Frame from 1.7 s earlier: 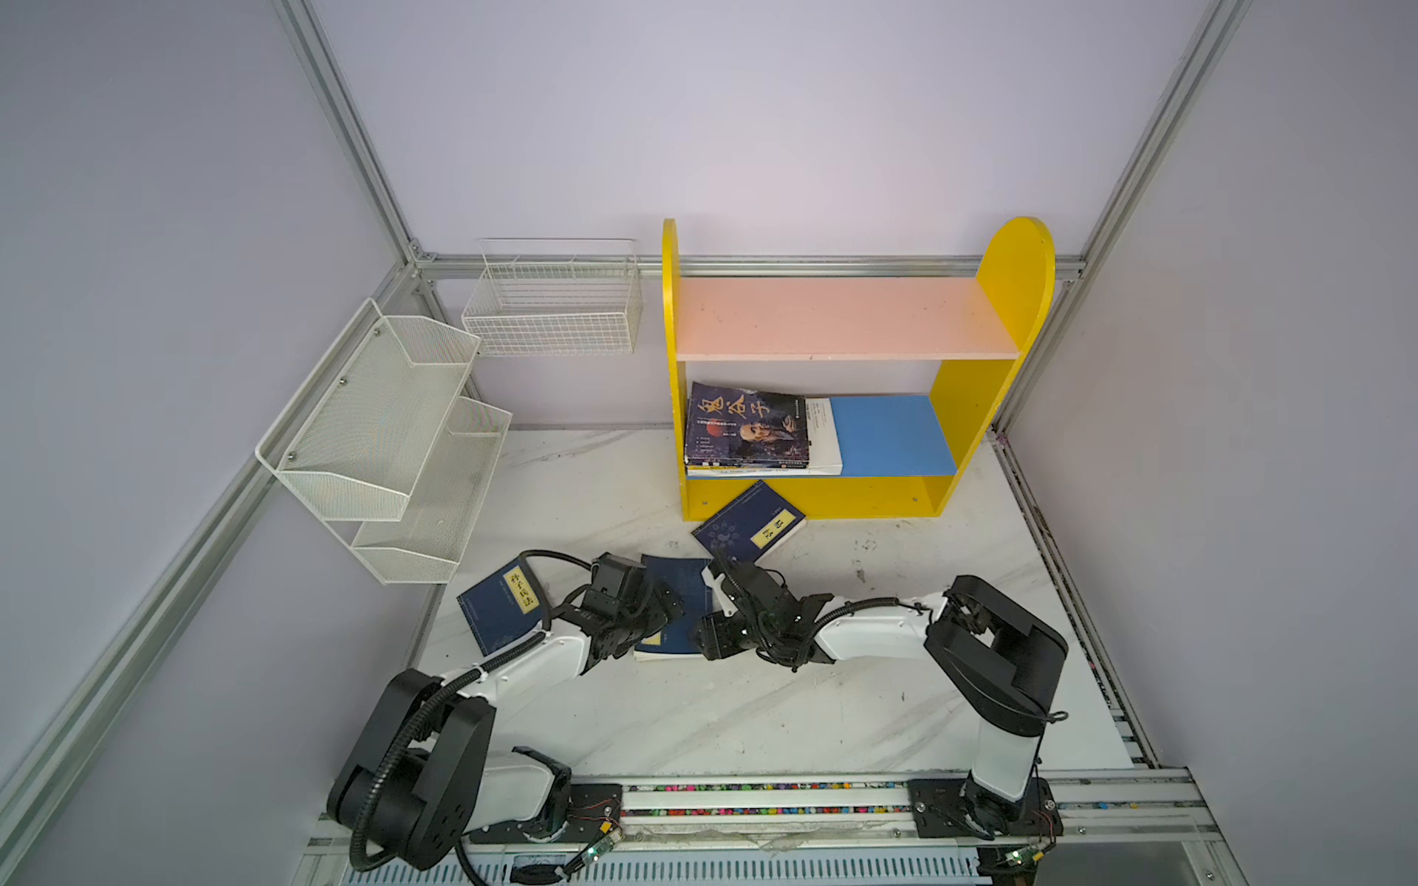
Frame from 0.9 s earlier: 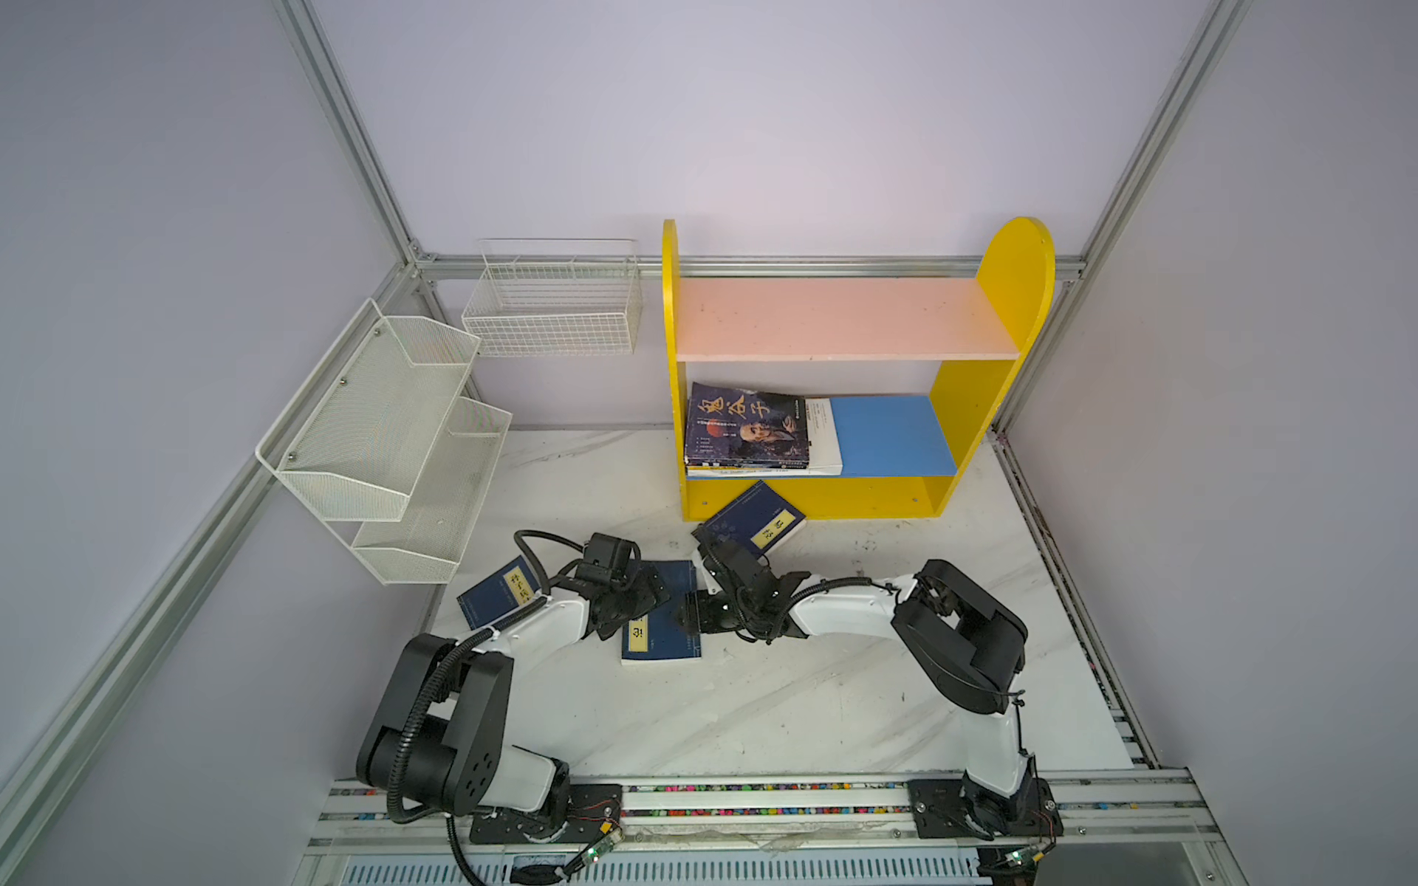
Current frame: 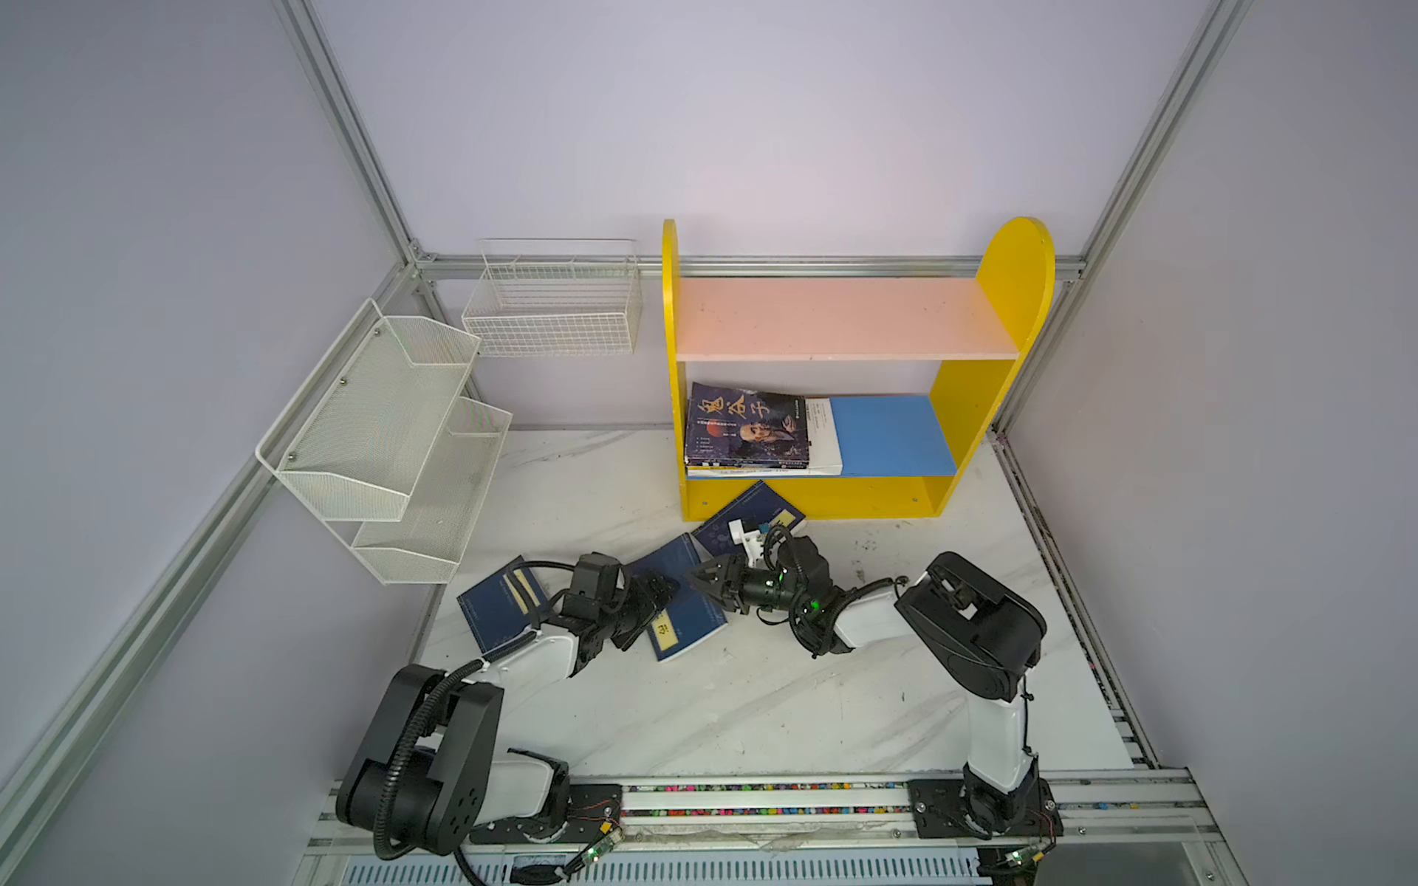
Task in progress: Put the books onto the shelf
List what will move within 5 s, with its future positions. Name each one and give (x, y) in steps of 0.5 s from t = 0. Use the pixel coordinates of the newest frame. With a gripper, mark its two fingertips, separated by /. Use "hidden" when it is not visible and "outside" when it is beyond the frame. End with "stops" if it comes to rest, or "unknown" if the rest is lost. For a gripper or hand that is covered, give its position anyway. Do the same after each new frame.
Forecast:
blue book with yellow label: (676, 596) (688, 598) (695, 601) (684, 604) (681, 610) (684, 611) (688, 608) (691, 588) (748, 513) (807, 450) (826, 437)
robot's left gripper: (648, 622)/(678, 587) (658, 629)/(687, 594) (657, 632)/(687, 597) (666, 623)/(691, 587) (677, 620)/(690, 596) (679, 623)/(692, 600) (683, 619)/(696, 596) (678, 608)/(703, 576) (671, 558)/(697, 527) (731, 523)/(752, 491) (770, 495)/(791, 462)
robot's right gripper: (683, 575)/(689, 583) (692, 558)/(711, 565) (718, 582)/(748, 583) (682, 606)/(704, 606) (699, 602)/(710, 611) (713, 596)/(727, 613) (711, 599)/(717, 613) (711, 590)/(713, 593) (775, 527)/(776, 530) (829, 463)/(828, 468) (845, 453)/(844, 458)

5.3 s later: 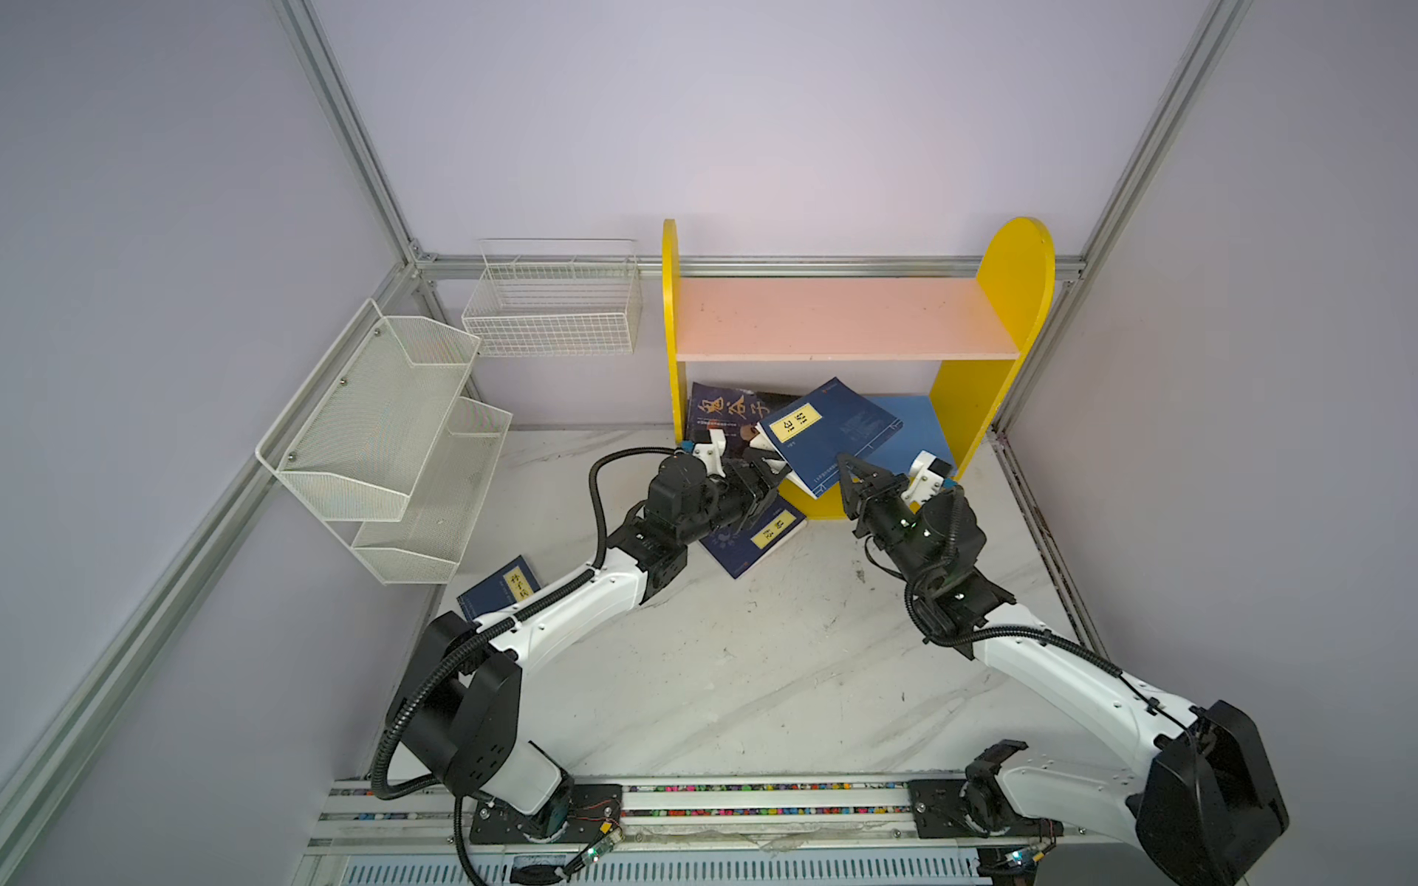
blue book with yellow label: (831, 436) (840, 432) (831, 441) (828, 442) (820, 443) (776, 433) (767, 472) (772, 474) (779, 459) (749, 407) (738, 408)
robot's left gripper: (778, 486)/(796, 458) (772, 479)/(788, 449) (778, 498)/(798, 470) (798, 471)/(810, 451) (808, 461)/(809, 458) (746, 448)/(747, 446) (740, 479)/(741, 477) (744, 483)/(745, 480) (696, 477)/(725, 451) (615, 453)/(655, 428) (607, 473)/(647, 444)
robot's right gripper: (840, 455)/(839, 460) (850, 452)/(849, 456) (841, 458)/(840, 462) (839, 460)/(838, 465) (836, 463)/(835, 471) (850, 469)/(851, 497) (827, 489)/(825, 508) (825, 492)/(824, 497) (826, 480)/(826, 483) (794, 421)/(795, 424) (772, 421)/(775, 425)

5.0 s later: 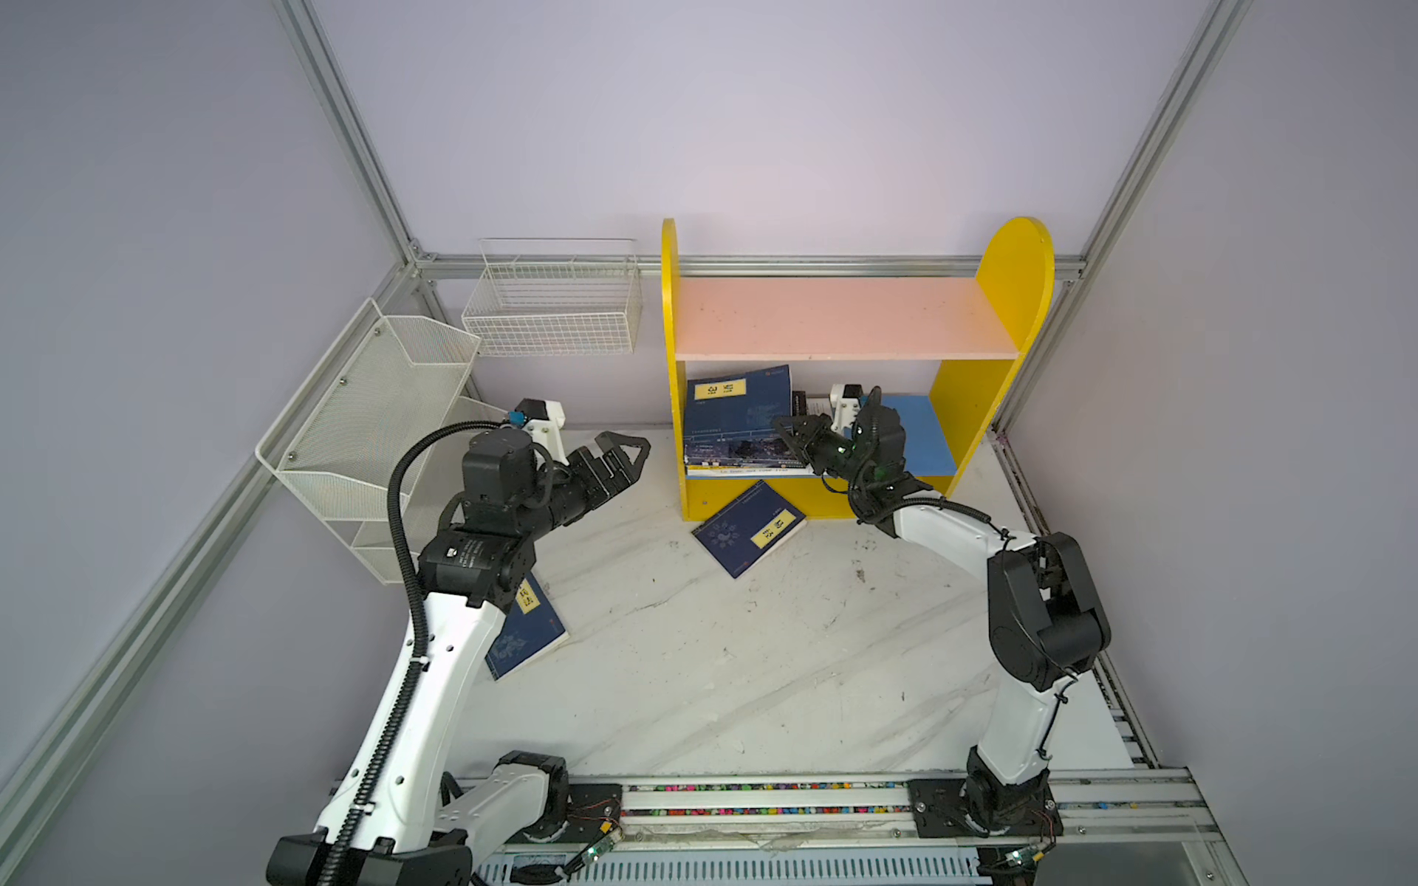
robot's left gripper: (607, 473)/(647, 444) (613, 476)/(651, 446) (616, 477)/(653, 447) (620, 483)/(656, 452) (621, 485)/(657, 454) (620, 485)/(655, 454) (621, 485)/(656, 454) (634, 529)/(669, 497) (667, 559)/(704, 532) (676, 553)/(711, 529) (683, 539)/(716, 515)
robot's right gripper: (772, 421)/(775, 425) (774, 427)/(775, 431) (774, 431)/(775, 435) (771, 427)/(774, 430) (766, 434)/(777, 441) (754, 433)/(780, 444) (760, 433)/(798, 441) (794, 459)/(834, 465) (798, 548)/(824, 562) (781, 537)/(799, 551) (768, 517)/(782, 535)

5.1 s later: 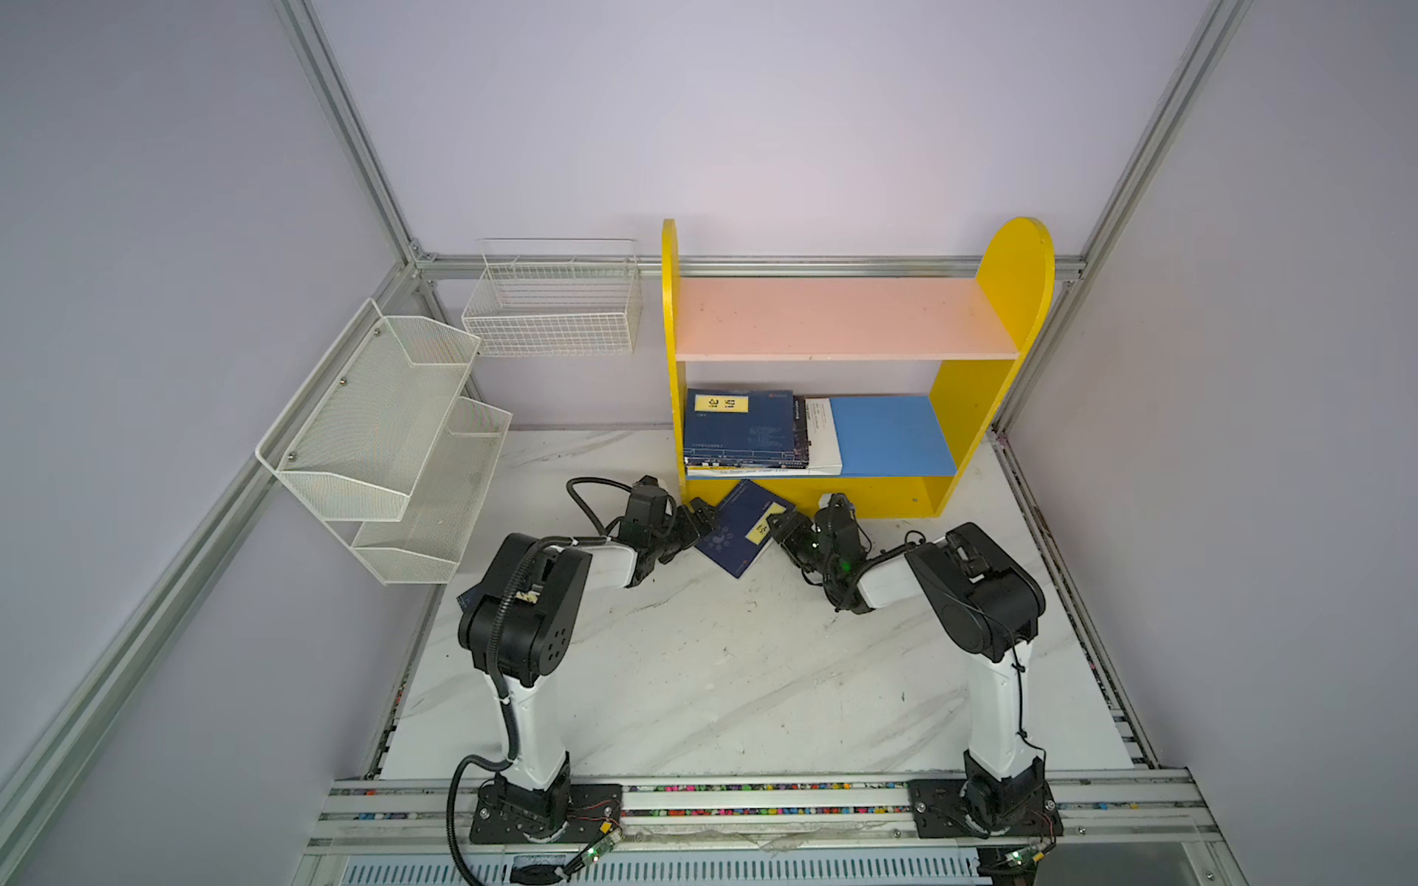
navy book with flower emblem: (742, 527) (747, 516) (761, 525) (776, 535) (781, 540) (772, 534) (760, 486) (745, 353) (735, 302) (732, 287) (730, 284)
robot's left gripper: (686, 536)/(719, 513) (700, 535)/(726, 518) (707, 553)/(737, 534) (676, 539)/(714, 520) (711, 517)/(734, 504) (731, 504)/(738, 499) (731, 485)/(733, 484) (702, 331)/(703, 330) (699, 304)/(701, 302) (693, 293)/(695, 290) (695, 289)/(696, 286)
robot's right gripper: (769, 519)/(780, 534) (758, 521)/(766, 528) (764, 535)/(767, 538) (806, 550)/(810, 553) (801, 534)/(803, 536) (790, 525)/(791, 526) (790, 501)/(796, 510) (839, 412)/(846, 435) (816, 345)/(814, 361) (782, 347)/(783, 363) (773, 338)/(773, 342)

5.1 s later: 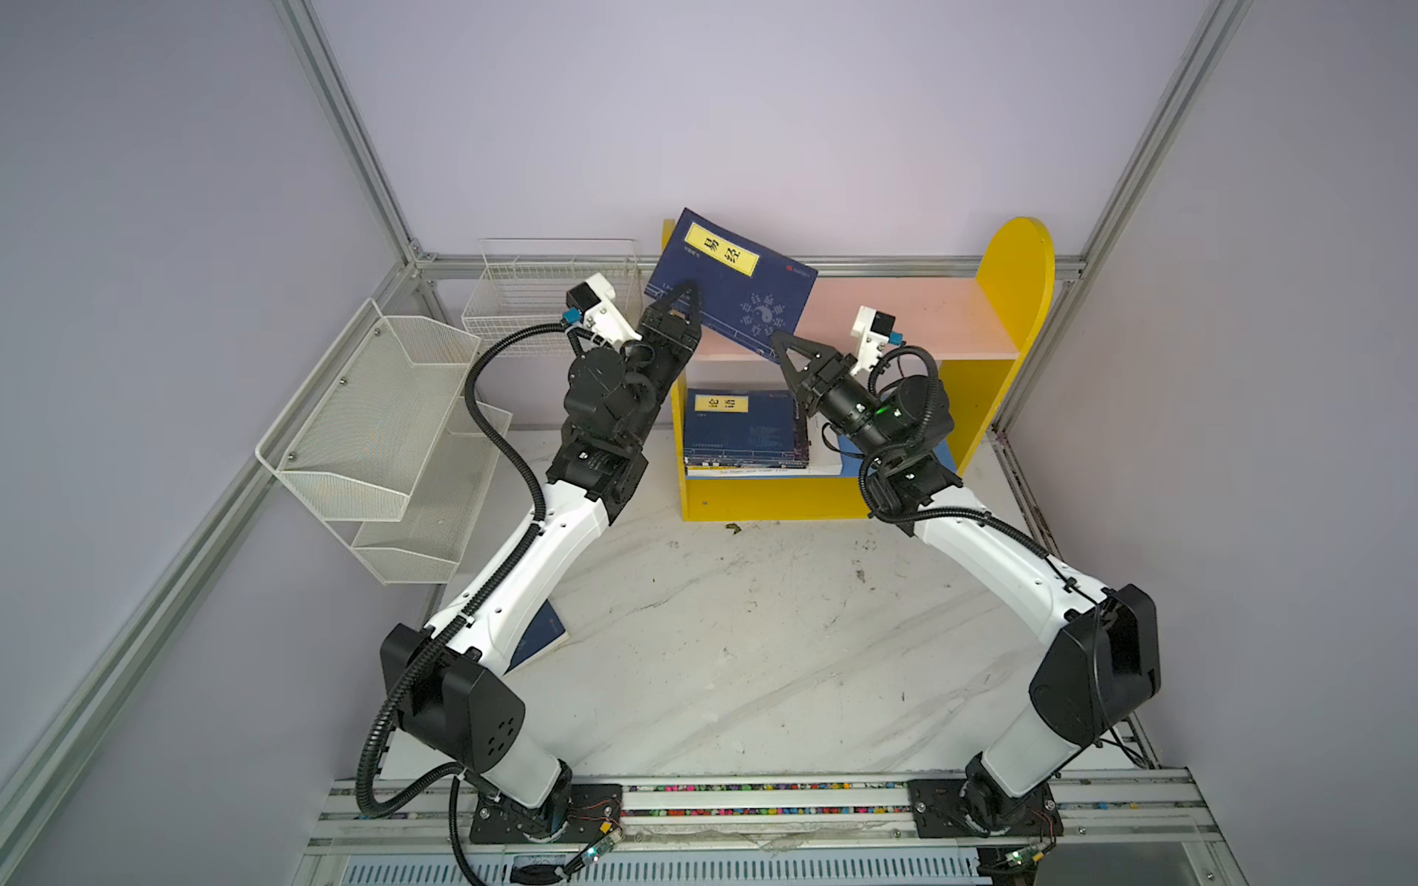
navy book with flower emblem: (729, 284) (740, 296) (745, 306) (740, 311) stops
robot's left gripper: (692, 290)/(696, 283) (617, 307)/(637, 278) (592, 361)/(615, 330) (592, 370)/(616, 339) (593, 385)/(616, 353) (601, 407)/(638, 374) (629, 405)/(685, 400) (651, 386)/(695, 386) (661, 375)/(699, 374) (657, 366)/(687, 363) (656, 354)/(680, 349)
robot's right gripper: (774, 335)/(774, 338) (835, 296)/(835, 300) (800, 331)/(801, 334) (790, 336)/(791, 339) (784, 328)/(791, 338) (797, 319)/(816, 332) (815, 345)/(840, 346) (812, 350)/(833, 348) (793, 351)/(811, 349) (791, 340)/(804, 338) (783, 343)/(806, 340)

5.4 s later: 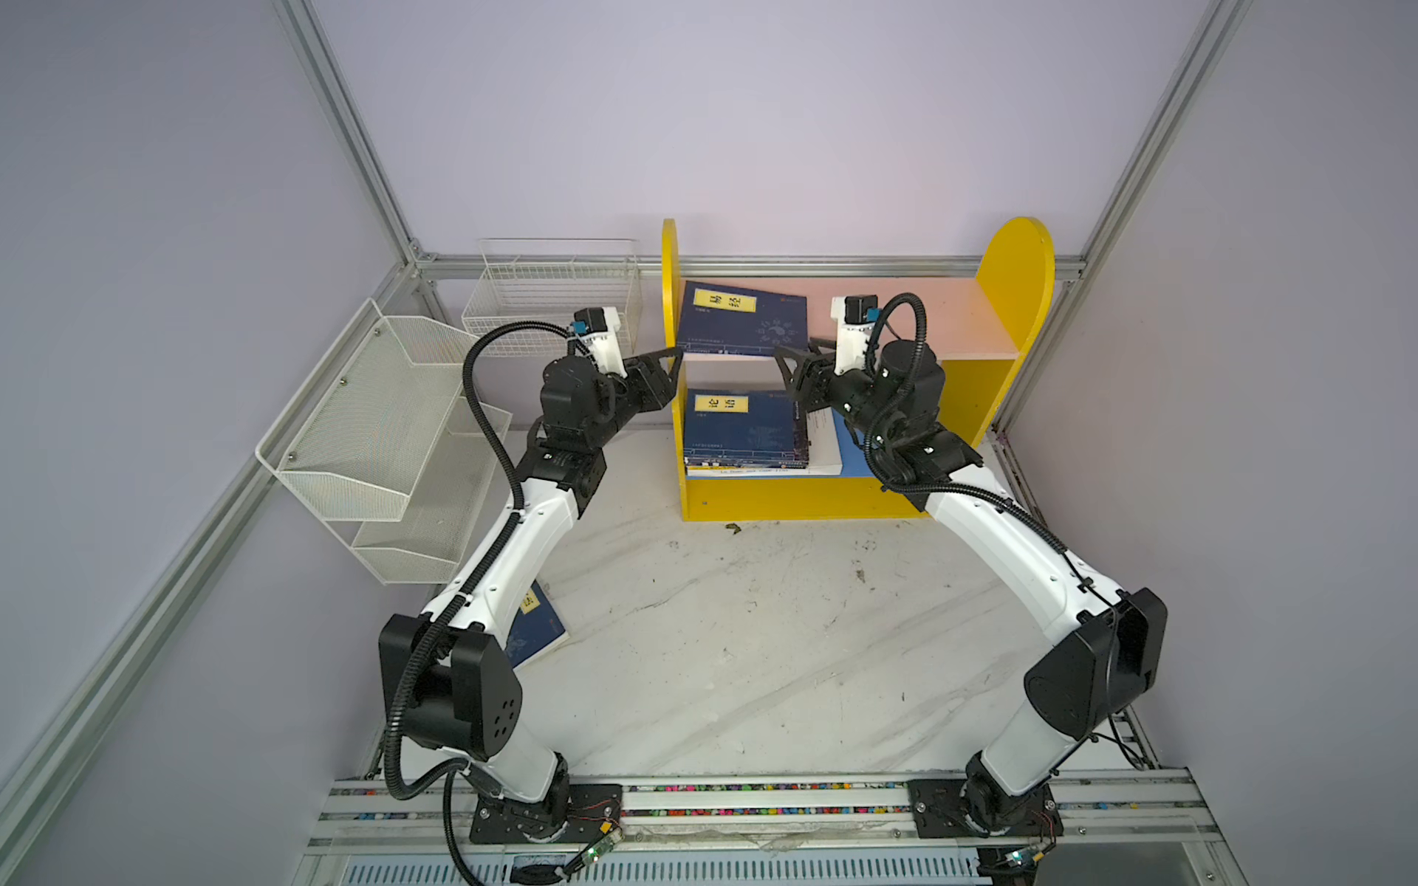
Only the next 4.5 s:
blue book with yellow label: (512, 616) (512, 616) (512, 616) (512, 616) (512, 616) (512, 616) (528, 590) (544, 564) stops
robot's left gripper: (657, 355)/(680, 350) (644, 345)/(669, 340) (593, 410)/(630, 395) (540, 602)/(583, 558) (502, 640)/(535, 587) (480, 679)/(501, 620) (519, 630)/(539, 583) (589, 624)/(621, 585) (541, 593)/(584, 558) (523, 572)/(562, 536)
robot's right gripper: (777, 349)/(810, 343) (785, 346)/(807, 341) (782, 348)/(817, 340) (805, 406)/(845, 404) (803, 474)/(839, 479) (790, 470)/(826, 476) (777, 478)/(810, 483) (727, 532)/(759, 531) (715, 526)/(749, 524) (731, 512)/(766, 512)

